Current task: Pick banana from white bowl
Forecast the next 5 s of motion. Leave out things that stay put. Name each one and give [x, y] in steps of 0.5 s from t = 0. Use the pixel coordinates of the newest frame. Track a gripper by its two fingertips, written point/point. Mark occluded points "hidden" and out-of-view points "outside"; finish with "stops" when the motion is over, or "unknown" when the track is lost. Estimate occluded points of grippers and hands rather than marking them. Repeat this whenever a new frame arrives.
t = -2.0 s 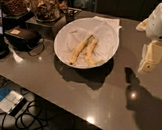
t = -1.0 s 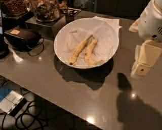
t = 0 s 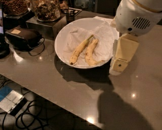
robot gripper: [114, 74]/[111, 25] [93, 58]/[97, 31] [92, 57]/[97, 35] [92, 54]/[97, 37] [91, 53]/[96, 39] [86, 56]/[93, 42] [82, 57]/[91, 45] [83, 55]/[92, 46] [84, 54]/[94, 47] [84, 56]/[95, 49] [84, 58]/[95, 51]

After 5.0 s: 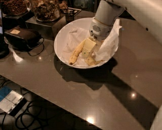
curved yellow banana: [91, 54] [91, 54] [91, 54] [91, 54] [91, 54] [91, 54] [91, 54] [91, 54] [90, 55] [89, 54] [86, 53]
robot gripper: [84, 58]/[95, 51] [83, 59]/[95, 52] [84, 59]/[95, 53] [84, 60]/[95, 54] [84, 61]/[95, 55] [85, 61]/[95, 56] [85, 61]/[94, 56] [86, 62]/[93, 57] [87, 61]/[92, 58] [86, 61]/[91, 58] [85, 60]/[90, 56]

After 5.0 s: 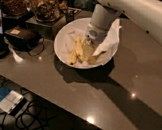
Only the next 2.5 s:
curved yellow banana: [86, 53] [84, 52] [83, 52] [76, 51] [68, 50] [67, 49]
robot gripper: [85, 60]/[90, 56] [83, 59]/[88, 55] [83, 59]/[87, 55] [79, 57]/[84, 53] [75, 55]/[80, 51] [74, 54]/[78, 50]

